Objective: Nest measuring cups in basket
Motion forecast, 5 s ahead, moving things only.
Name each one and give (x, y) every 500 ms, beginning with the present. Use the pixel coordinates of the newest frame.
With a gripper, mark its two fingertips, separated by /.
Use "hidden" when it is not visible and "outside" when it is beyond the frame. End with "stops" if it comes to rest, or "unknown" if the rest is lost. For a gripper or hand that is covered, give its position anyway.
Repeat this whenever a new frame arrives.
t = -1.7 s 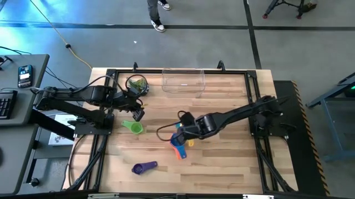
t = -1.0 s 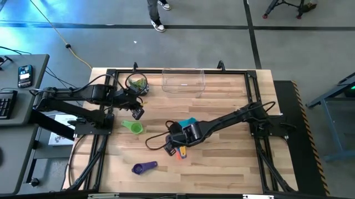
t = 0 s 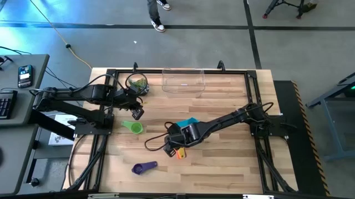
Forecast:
green measuring cup: (133, 127) (133, 127) (133, 127) (133, 127) (134, 127) (134, 128) (135, 129) (138, 131) (143, 134) (146, 138) (147, 139)
robot's left gripper: (140, 104)/(142, 106) (135, 107)/(136, 110) (134, 111)/(136, 114) (132, 116)/(136, 119) (133, 120)/(136, 123) (133, 123)/(136, 126) (136, 124)/(136, 125) (140, 125)/(140, 125) (145, 129)/(145, 129) (148, 134)/(148, 134) (148, 135)/(148, 135)
robot's right gripper: (173, 143)/(175, 141) (174, 130)/(176, 127) (182, 109)/(183, 106) (196, 87)/(197, 85) (202, 80)/(204, 77) (202, 80)/(204, 77) (202, 80)/(204, 77) (202, 79)/(204, 77) (200, 88)/(202, 86) (199, 114)/(202, 112) (194, 133)/(196, 131)

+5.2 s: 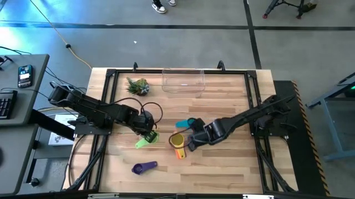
yellow measuring cup: (178, 144) (178, 144) (178, 144) (174, 143) (171, 141) stops
green measuring cup: (148, 139) (149, 138) (148, 135) (148, 134) (148, 133) (150, 135) (159, 134) (164, 137) (169, 138) stops
coral red measuring cup: (176, 145) (176, 145) (176, 145) (174, 144) (172, 142) stops
robot's left gripper: (149, 134)/(149, 134) (149, 132)/(149, 132) (149, 129)/(150, 129) (149, 128)/(149, 128) (149, 127)/(149, 127) (149, 130)/(149, 130) (157, 130)/(157, 130) (161, 131)/(161, 131) (165, 133)/(165, 133) stops
robot's right gripper: (195, 138)/(197, 137) (189, 145)/(191, 144) (185, 148)/(188, 147) (180, 150)/(182, 149) (173, 145)/(175, 144) (185, 140)/(187, 139) (189, 121)/(191, 118) (189, 114)/(190, 112) stops

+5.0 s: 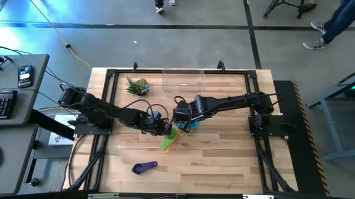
robot's left gripper: (165, 133)/(166, 133) (166, 132)/(168, 132) (162, 130)/(164, 131) (146, 123)/(147, 125) (139, 121)/(140, 123) stops
robot's right gripper: (188, 114)/(189, 112) (188, 114)/(189, 112) (192, 119)/(193, 117) (195, 129)/(197, 127) (192, 128)/(195, 128) (193, 125)/(197, 125) (194, 126)/(198, 126) (195, 126)/(199, 127) (192, 125)/(197, 126) (191, 119)/(196, 120) (191, 121)/(195, 121)

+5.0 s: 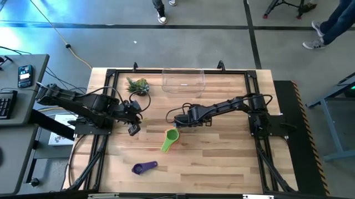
teal measuring cup: (186, 122) (188, 124) (181, 128) (173, 132) (169, 135) (170, 138) stops
robot's left gripper: (140, 120)/(141, 122) (140, 119)/(141, 122) (140, 119)/(141, 122) (140, 120)/(141, 122) (140, 120)/(141, 122) (140, 120)/(141, 122) (140, 120)/(141, 122) (140, 120)/(141, 122) (138, 127)/(139, 129) (132, 140)/(132, 142) (131, 151)/(133, 155)
robot's right gripper: (191, 121)/(195, 121) (197, 120)/(197, 120) (199, 113)/(199, 113) (181, 120)/(181, 120) (175, 132)/(175, 132) (175, 134)/(175, 134) (175, 133)/(176, 133) (175, 133)/(177, 132) (177, 127)/(179, 126) (178, 125)/(179, 124) (178, 128)/(180, 126)

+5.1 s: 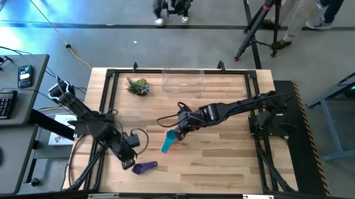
purple measuring cup: (144, 167) (144, 167) (144, 167) (144, 167) (146, 168) (147, 163) (146, 158) (145, 156) stops
robot's left gripper: (133, 153)/(134, 157) (137, 159)/(138, 163) (136, 162)/(137, 166) (137, 163)/(137, 164) (138, 165)/(138, 165) (144, 157)/(144, 157) (143, 148)/(143, 148) (145, 147)/(145, 147) (148, 147)/(147, 148) (149, 145)/(147, 147) (142, 141)/(141, 143)
robot's right gripper: (178, 128)/(180, 127) (178, 129)/(180, 128) (178, 130)/(180, 129) (179, 130)/(181, 129) (179, 130)/(181, 129) (179, 126)/(180, 125) (178, 122)/(180, 121) (178, 121)/(180, 120) (178, 121)/(180, 120) (178, 122)/(180, 121) (167, 122)/(169, 121)

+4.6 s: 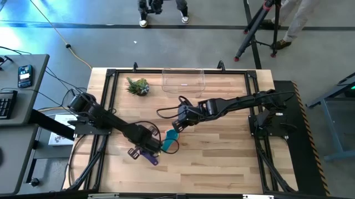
robot's left gripper: (148, 144)/(146, 146) (140, 140)/(139, 143) (129, 137)/(129, 139) (122, 130)/(122, 132) (120, 125)/(120, 127) (119, 124)/(119, 126) (120, 123)/(119, 125) (120, 121)/(120, 124) (121, 120)/(121, 122) stops
robot's right gripper: (178, 122)/(180, 121) (163, 121)/(164, 119) (149, 109)/(149, 107) (149, 104)/(151, 100) (143, 128)/(144, 124) (135, 132)/(137, 129) (140, 139)/(142, 136) (140, 147)/(141, 144) (142, 148)/(142, 144) (144, 149)/(145, 145) (146, 148)/(146, 144)

